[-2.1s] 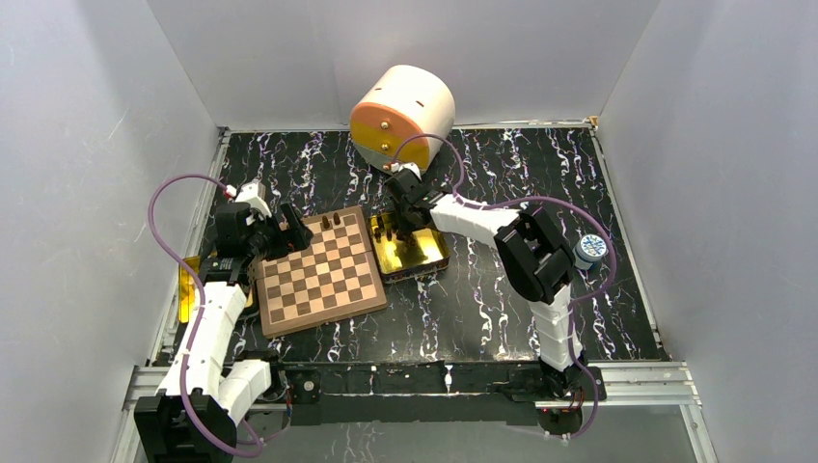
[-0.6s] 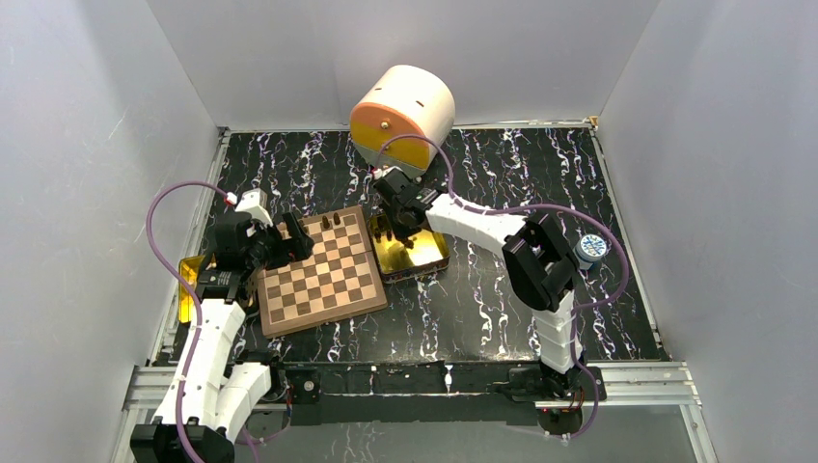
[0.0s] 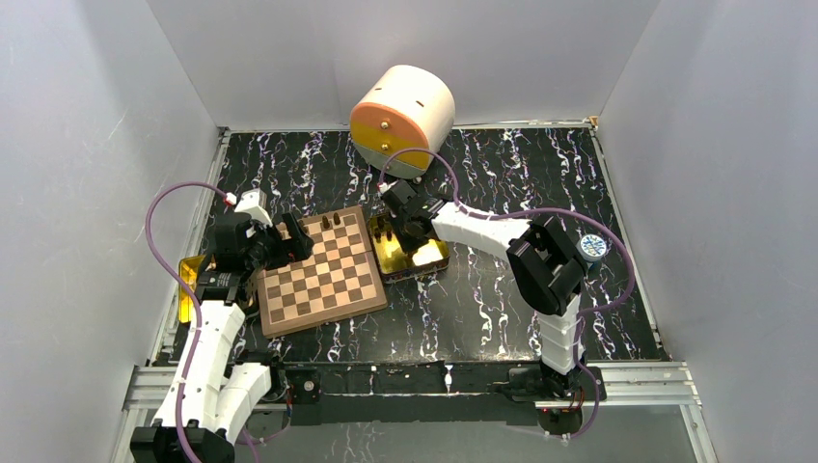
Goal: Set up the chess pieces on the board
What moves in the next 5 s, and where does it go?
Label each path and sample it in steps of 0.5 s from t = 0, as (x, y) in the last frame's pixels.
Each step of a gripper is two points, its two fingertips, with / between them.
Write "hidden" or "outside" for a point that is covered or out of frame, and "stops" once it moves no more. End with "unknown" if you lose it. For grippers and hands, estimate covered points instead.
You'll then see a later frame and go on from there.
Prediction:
dark chess pawn: hidden hidden hidden hidden hidden hidden (400, 239) hidden hidden hidden (351, 229)
robot's right gripper: (407, 248)/(410, 247) (400, 253)/(409, 249) (396, 249)/(409, 243) (400, 251)/(412, 246) (404, 250)/(409, 248) (406, 252)/(409, 251) (403, 245)/(406, 244) (384, 219)/(388, 218) (359, 225)/(362, 224) (357, 231)/(360, 229) (352, 228)/(355, 226)

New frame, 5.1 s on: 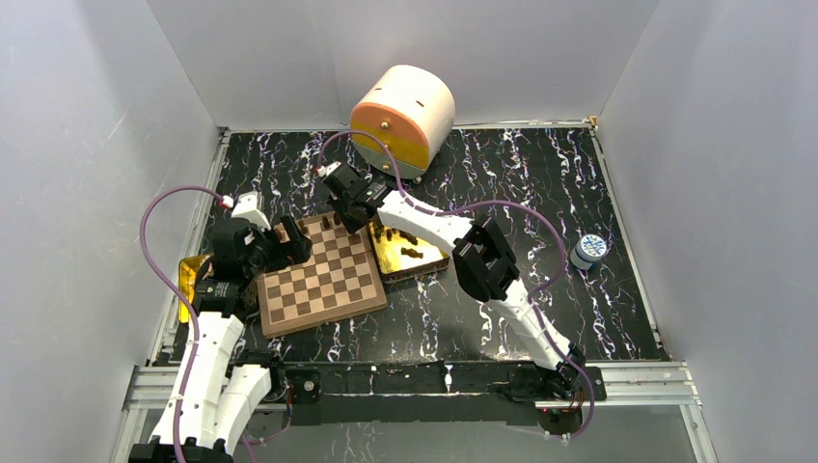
robot's left gripper: (276, 249)/(311, 241) (275, 249)/(310, 240) (275, 249)/(310, 240) (286, 252)/(319, 244) (297, 252)/(327, 246) (295, 252)/(324, 246) stops
robot's right gripper: (350, 227)/(354, 225) (350, 229)/(357, 224) (348, 223)/(360, 214) (386, 232)/(399, 224) (401, 231)/(410, 227) (389, 231)/(398, 227) (383, 228)/(392, 224) (382, 227)/(389, 224) (384, 227)/(389, 225) (387, 227)/(391, 226) (380, 223)/(383, 222)

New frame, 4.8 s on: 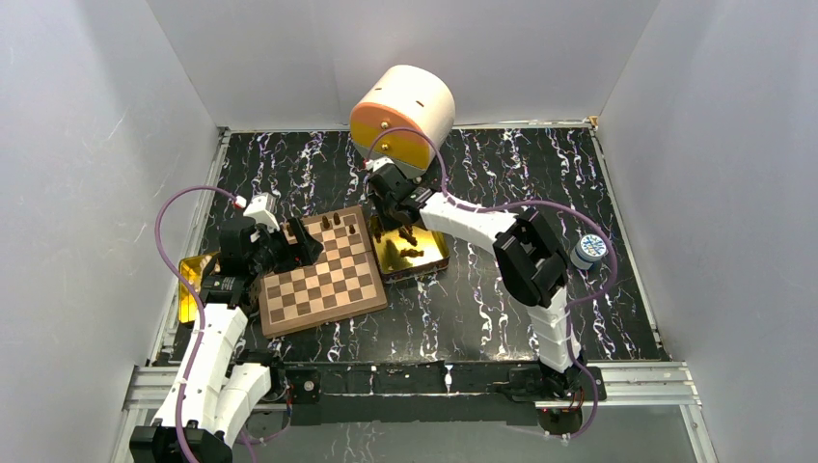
dark chess pawn: (387, 228) hidden (350, 249) (350, 249) (350, 249) (350, 249) (350, 249) (350, 249) (346, 240) (343, 234) (341, 232)
robot's left gripper: (293, 251)/(322, 245) (283, 251)/(313, 243) (277, 252)/(307, 243) (277, 252)/(307, 243) (294, 237)/(316, 231) (335, 240)/(351, 239) (344, 247)/(356, 247) (347, 246)/(355, 246) (346, 236)/(351, 236) (343, 231)/(347, 231) (339, 227)/(343, 227)
robot's right gripper: (386, 223)/(389, 221) (365, 237)/(368, 235) (349, 247)/(353, 245) (347, 250)/(356, 245) (376, 241)/(387, 235) (407, 256)/(417, 250) stops

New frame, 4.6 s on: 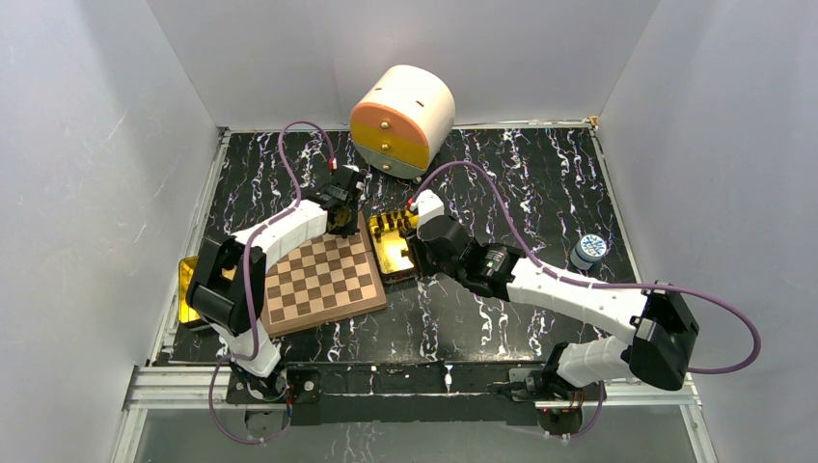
robot's left gripper: (342, 230)/(346, 230) (338, 227)/(342, 228) (338, 228)/(342, 228) (337, 225)/(342, 226) (336, 225)/(344, 225) (330, 219)/(344, 219) (304, 239)/(333, 241) (287, 238)/(326, 241) (279, 236)/(320, 239) stops
robot's right gripper: (410, 255)/(420, 249) (411, 257)/(422, 251) (412, 257)/(422, 251) (412, 257)/(422, 251) (412, 257)/(423, 251) (405, 261)/(416, 255) (405, 232)/(415, 229) (391, 224)/(399, 221) (398, 212)/(407, 210) (404, 215)/(412, 212) (406, 217)/(410, 216)

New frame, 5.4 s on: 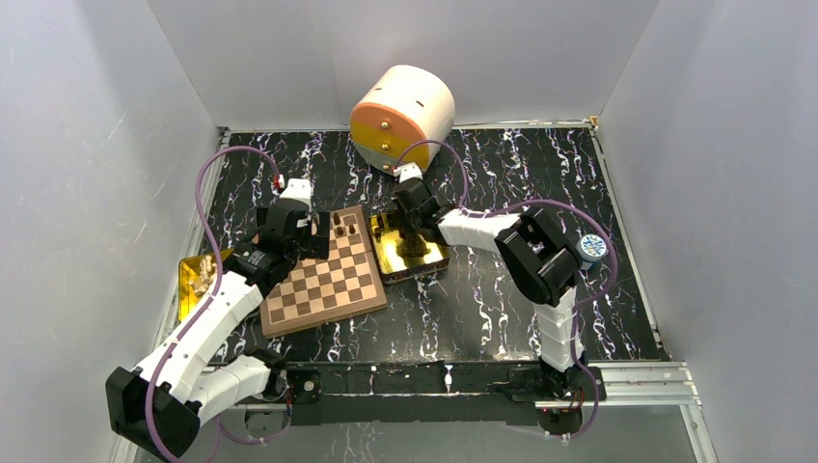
robot's right gripper: (409, 218)/(412, 217) (406, 211)/(410, 210) (383, 227)/(387, 225) (350, 248)/(354, 246) (347, 256)/(356, 250) (355, 264)/(364, 255) (355, 259)/(364, 247) (362, 259)/(367, 249) (359, 261)/(363, 250) (359, 262)/(362, 254) (359, 261)/(360, 259)

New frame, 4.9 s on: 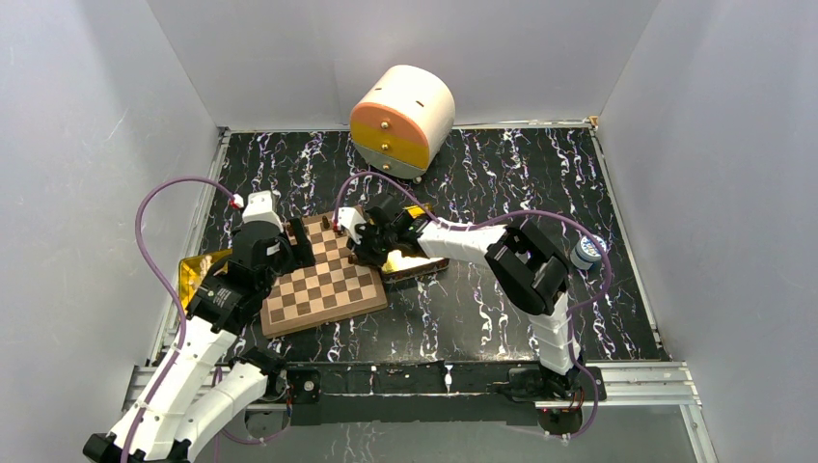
robot's left gripper: (275, 248)/(309, 242) (297, 258)/(324, 251) (319, 255)/(341, 248) (328, 254)/(347, 249) (336, 255)/(352, 252) (344, 258)/(353, 256) (335, 253)/(340, 252) (278, 245)/(283, 242) (260, 250)/(265, 247) stops
robot's right gripper: (359, 261)/(360, 259) (359, 263)/(360, 260) (363, 264)/(364, 262) (373, 253)/(375, 250) (391, 249)/(393, 247) (398, 254)/(400, 251) stops

